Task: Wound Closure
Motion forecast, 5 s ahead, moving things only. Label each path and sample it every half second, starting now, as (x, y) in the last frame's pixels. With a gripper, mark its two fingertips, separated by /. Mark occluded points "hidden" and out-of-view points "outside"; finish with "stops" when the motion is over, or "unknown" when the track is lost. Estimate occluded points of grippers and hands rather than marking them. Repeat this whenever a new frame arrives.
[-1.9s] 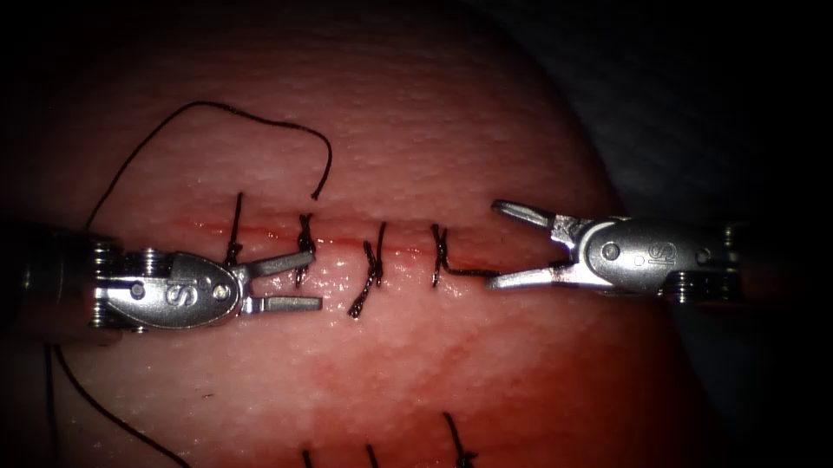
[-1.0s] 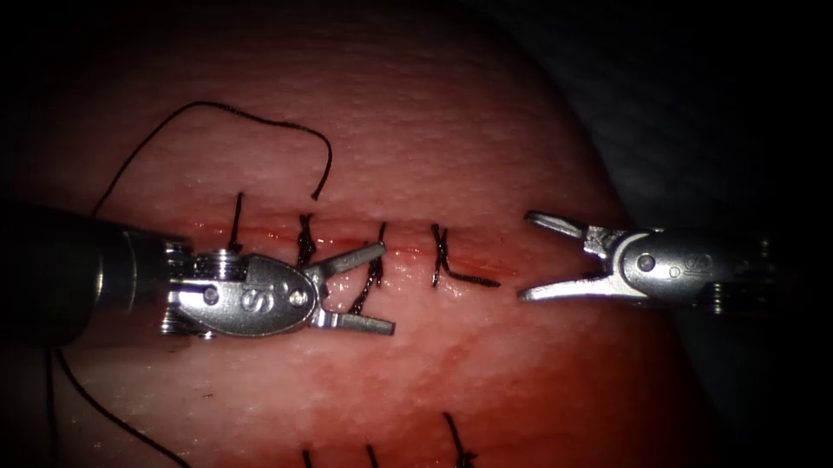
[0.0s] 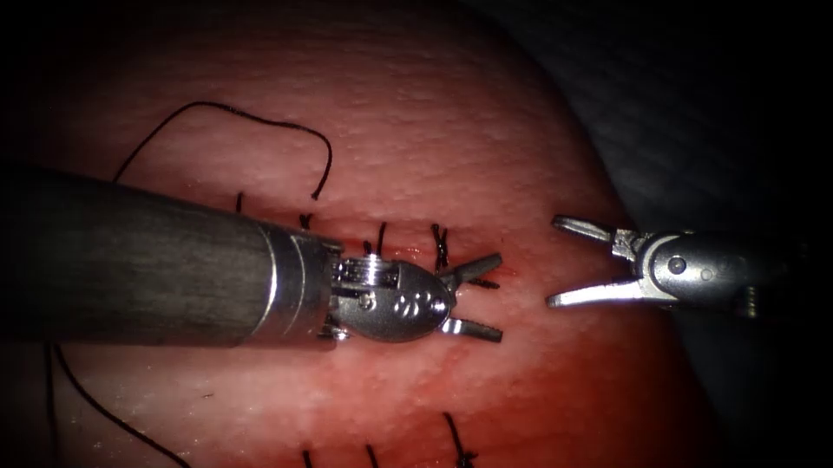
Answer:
short black suture tail: (470, 274) (469, 288) (465, 288) (453, 294) (454, 302) stops
left gripper: (500, 260)/(501, 337) (500, 285)/(500, 304) (491, 286)/(487, 299) (467, 291)/(463, 304) (475, 300)/(471, 313) (475, 299)/(472, 313) (485, 324)/(480, 335) (479, 309)/(473, 328) (472, 295)/(466, 321) (466, 284)/(461, 319) (471, 288)/(464, 333)
right gripper: (553, 220)/(548, 302) (555, 223)/(550, 304) (541, 233)/(538, 314) (457, 235)/(461, 311) (418, 221)/(423, 294) (394, 226)/(407, 298) (383, 233)/(397, 304) (433, 230)/(439, 304) (484, 228)/(482, 303) (524, 226)/(515, 303) (522, 225)/(514, 302)

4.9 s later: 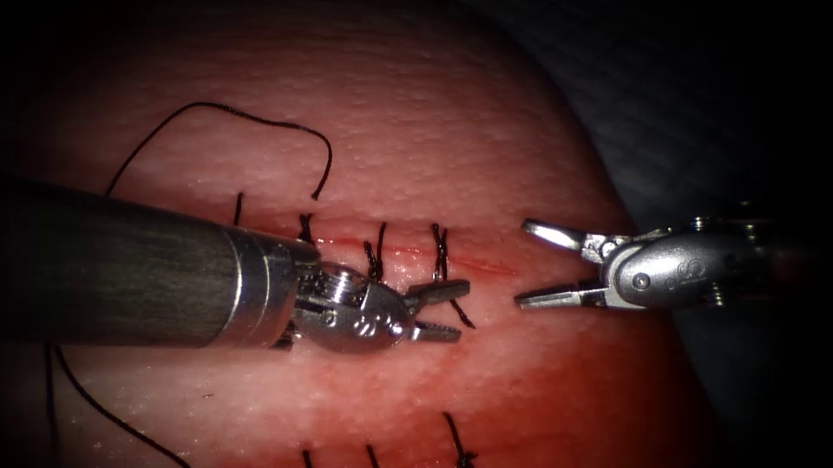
short black suture tail: (457, 307) (457, 307) (456, 304) (454, 302) (453, 299) (453, 299) (454, 306) (428, 326) (401, 347) (332, 364) (294, 320)
long black suture thread: (141, 149) (141, 149) (141, 149) (141, 149) (141, 149) (141, 149) (141, 149) (141, 149) (141, 149) (137, 153) (125, 166)
left gripper: (469, 287)/(461, 335) (483, 289)/(476, 324) (481, 292)/(475, 320) (479, 296)/(474, 316) (476, 299)/(472, 312) (479, 299)/(475, 312) (482, 308)/(478, 320) (452, 331)/(448, 344) (423, 354)/(418, 368) (349, 372)/(348, 385) (292, 313)/(288, 443)
right gripper: (523, 225)/(515, 302) (518, 224)/(510, 302) (475, 227)/(474, 301) (432, 230)/(437, 301) (389, 233)/(401, 300) (379, 235)/(392, 302) (370, 264)/(387, 298) (414, 250)/(416, 305) (458, 235)/(446, 313) (472, 234)/(461, 311) (483, 230)/(471, 309)

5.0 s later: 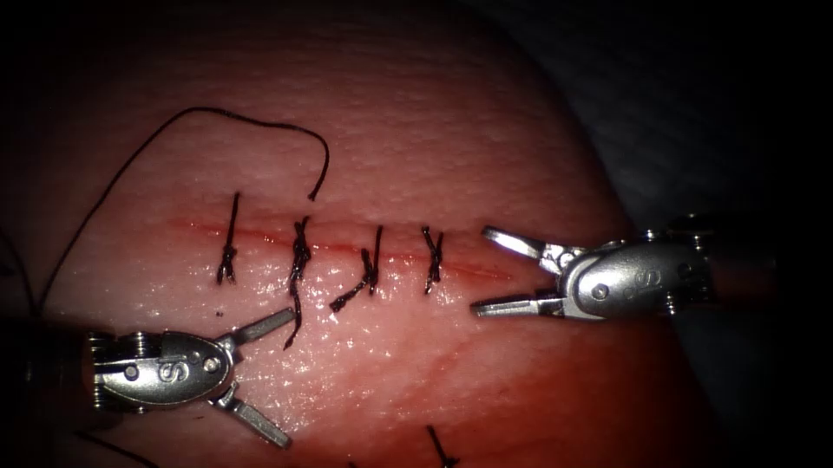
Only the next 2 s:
long black suture thread: (125, 166) (115, 192) (116, 174) stops
left gripper: (292, 313)/(288, 443) (190, 306)/(186, 429) (223, 257)/(228, 348) (228, 236)/(232, 340) (233, 220)/(236, 334)
right gripper: (483, 230)/(471, 309) (484, 227)/(471, 307) (485, 229)/(470, 311) (496, 235)/(482, 322) (505, 241)/(492, 330)

